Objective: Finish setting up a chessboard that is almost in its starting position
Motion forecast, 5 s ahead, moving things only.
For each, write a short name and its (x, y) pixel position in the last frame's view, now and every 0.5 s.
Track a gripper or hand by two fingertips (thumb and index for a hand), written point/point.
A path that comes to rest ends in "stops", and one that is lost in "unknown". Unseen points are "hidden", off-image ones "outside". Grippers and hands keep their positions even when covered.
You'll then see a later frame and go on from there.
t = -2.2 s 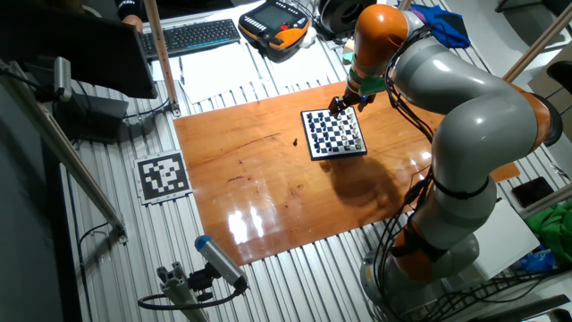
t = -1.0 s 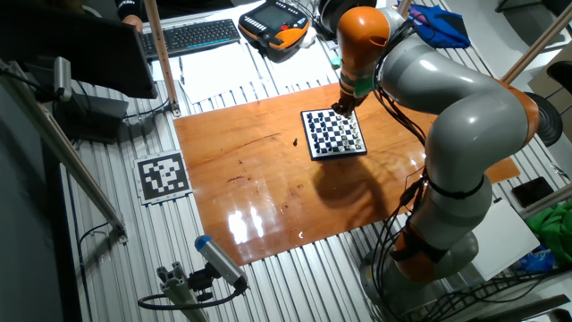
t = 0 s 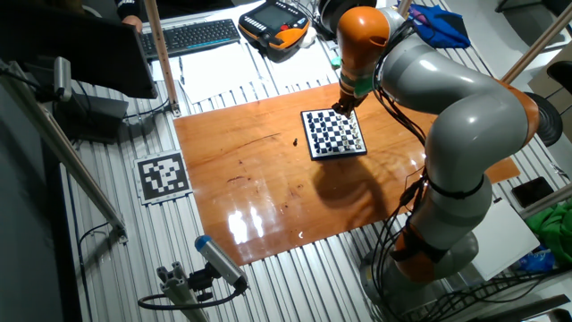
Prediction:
gripper: (346, 114)/(346, 114) (346, 114)/(346, 114) (346, 114)/(346, 114) (346, 114)/(346, 114) (331, 113)/(331, 113) (313, 123)/(314, 122) (301, 129)/(303, 129) (298, 131)/(301, 131) (294, 134)/(302, 132) stops

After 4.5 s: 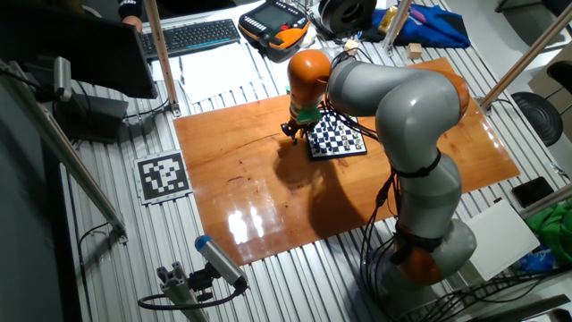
black chess piece: (295, 142) (295, 142) (295, 142) (295, 142) (295, 142) (299, 139) (303, 136) (309, 132) (313, 134) stops
gripper: (293, 135)/(301, 134) (293, 136)/(300, 135) (295, 137)/(298, 136) (295, 137)/(297, 136) (296, 136)/(297, 136) (299, 134)/(300, 134) (304, 131)/(304, 131) (309, 128)/(310, 128) (313, 128)/(313, 128) stops

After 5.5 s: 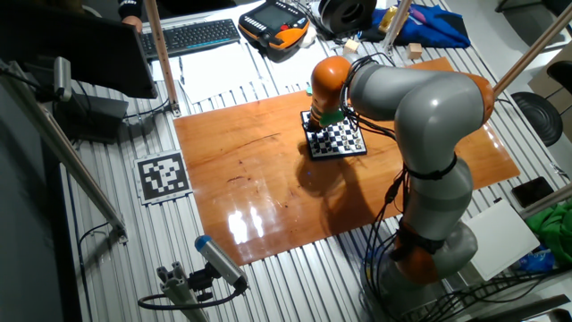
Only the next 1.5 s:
human hand: (140, 32)/(134, 35) (140, 32)/(134, 35) (159, 25)/(154, 32) (183, 17)/(179, 29)

